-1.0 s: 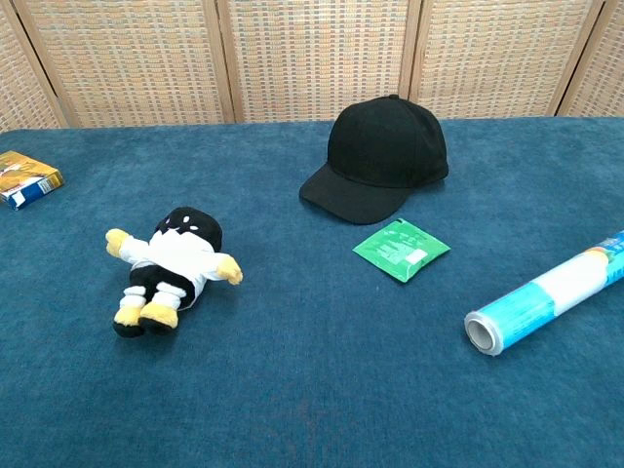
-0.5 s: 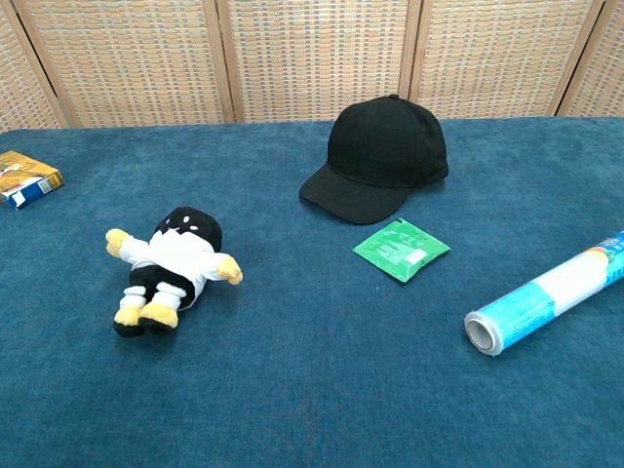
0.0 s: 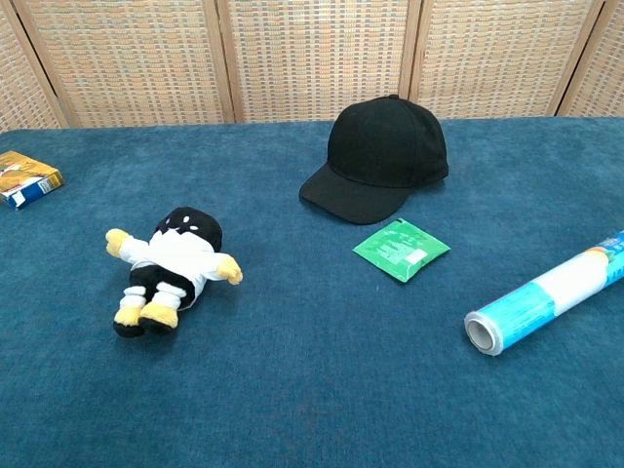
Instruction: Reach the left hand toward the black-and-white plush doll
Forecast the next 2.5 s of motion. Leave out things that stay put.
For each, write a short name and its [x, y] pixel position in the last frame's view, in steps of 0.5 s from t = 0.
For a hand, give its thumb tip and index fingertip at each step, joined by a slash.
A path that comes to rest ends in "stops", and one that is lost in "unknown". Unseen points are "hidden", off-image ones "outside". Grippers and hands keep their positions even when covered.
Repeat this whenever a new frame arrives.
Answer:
left robot hand: outside outside [15, 210]/[43, 181] [63, 231]/[86, 206] [95, 250]/[115, 226] [111, 252]/[131, 229]

